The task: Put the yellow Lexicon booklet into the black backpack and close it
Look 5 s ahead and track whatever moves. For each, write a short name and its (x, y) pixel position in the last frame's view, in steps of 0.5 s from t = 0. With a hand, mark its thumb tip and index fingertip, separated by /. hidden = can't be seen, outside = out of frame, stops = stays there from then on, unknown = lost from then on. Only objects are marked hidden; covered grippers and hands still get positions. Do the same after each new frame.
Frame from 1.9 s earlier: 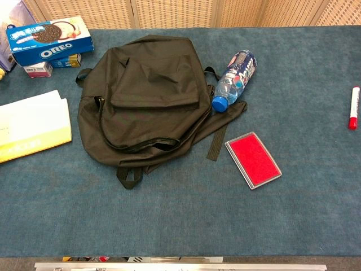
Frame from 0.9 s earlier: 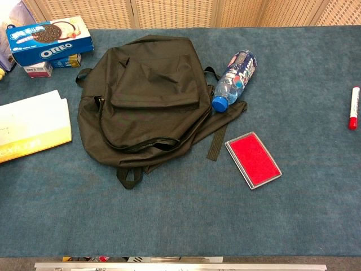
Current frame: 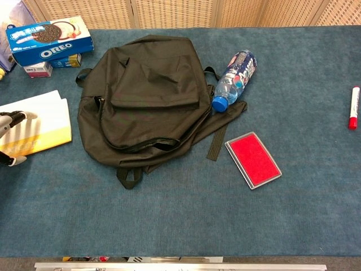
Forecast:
yellow and white Lexicon booklet: (29, 126) (29, 128) (29, 128) (29, 127) (27, 114) (21, 106) (19, 103) (18, 98) (19, 94) (23, 85) (33, 85)
left hand: (25, 159)/(36, 116) (29, 158)/(39, 116) (32, 156)/(41, 116) (33, 153)/(41, 114) (28, 134)/(36, 113) (16, 119)/(20, 110) (10, 117)/(9, 110) (9, 112)/(6, 105) (12, 103)/(8, 96) (9, 89)/(6, 81) (10, 88)/(7, 80)

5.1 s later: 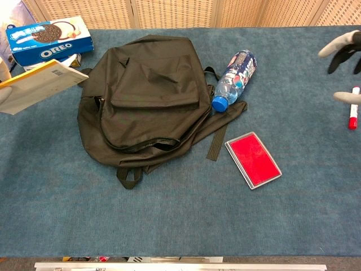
yellow and white Lexicon booklet: (35, 86) (39, 91) (39, 92) (38, 92) (38, 91) (37, 89) (42, 89) (49, 94) (68, 102) (92, 102) (119, 102)
black backpack: (147, 103) (147, 103) (147, 103) (147, 103) (147, 103) (147, 103) (148, 103) (148, 99) (146, 94) (145, 90) (144, 86)
left hand: (10, 89)/(8, 80) (9, 97)/(8, 89) (8, 99)/(7, 91) (7, 99)/(6, 90) (7, 98)/(6, 89) (6, 96)/(5, 87) (7, 96)/(6, 88) (17, 105)/(16, 96) (40, 107)/(39, 99) (70, 106)/(70, 98) (99, 107)/(99, 98)
right hand: (335, 96)/(320, 55) (243, 126)/(219, 86) (199, 145)/(177, 108) (172, 148)/(151, 114) (159, 135)/(146, 115) (167, 100)/(160, 93) (166, 65)/(165, 57) (169, 39)/(169, 31) (161, 29)/(163, 20) (156, 20)/(157, 11) (150, 12)/(152, 3)

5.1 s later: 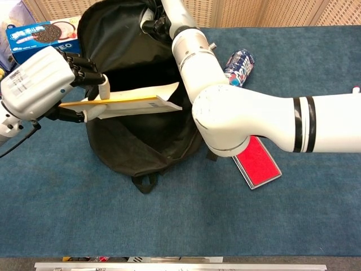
yellow and white Lexicon booklet: (124, 102) (139, 90) (149, 88) (151, 88) (152, 87) (155, 85) (156, 82) (152, 78) (143, 79) (156, 80) (159, 74)
black backpack: (143, 86) (142, 84) (141, 84) (141, 84) (141, 83) (141, 83) (141, 83) (139, 83) (136, 81) stops
left hand: (105, 107)/(105, 98) (120, 94)/(120, 85) (133, 93)/(132, 85) (134, 98)/(133, 90) (135, 92)/(133, 84) (137, 93)/(135, 85) (134, 92)/(132, 84) (125, 86)/(122, 79) (114, 85)/(112, 78) (130, 89)/(128, 83) (139, 94)/(137, 87)
right hand: (149, 10)/(151, 2) (143, 3)/(145, 0) (139, 5)/(142, 0) stops

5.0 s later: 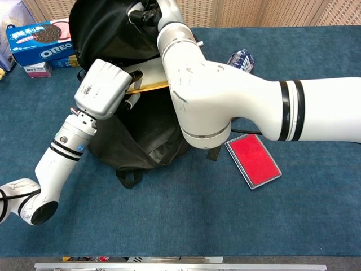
yellow and white Lexicon booklet: (159, 74) (161, 73) (155, 84) (144, 95) (142, 103) (143, 105) (145, 106) (146, 108) stops
black backpack: (137, 81) (137, 81) (139, 81) (139, 79) (141, 81) (143, 84) (146, 86) (149, 102) stops
left hand: (139, 94)/(137, 87) (142, 92)/(140, 85) (136, 100)/(135, 85) (125, 106)/(134, 63) (97, 108)/(106, 59) (64, 108)/(69, 55) (32, 108)/(30, 51) (10, 108)/(5, 49) (7, 105)/(0, 46) (1, 97)/(0, 42) outside
right hand: (139, 4)/(141, 0) (139, 5)/(141, 0) (143, 5)/(145, 0) (147, 0)/(149, 0) (154, 0)/(156, 0) (156, 8)/(158, 1) (157, 15)/(159, 6) (126, 94)/(117, 79) (121, 118)/(114, 63) (144, 91)/(138, 33) (254, 48)/(250, 33)

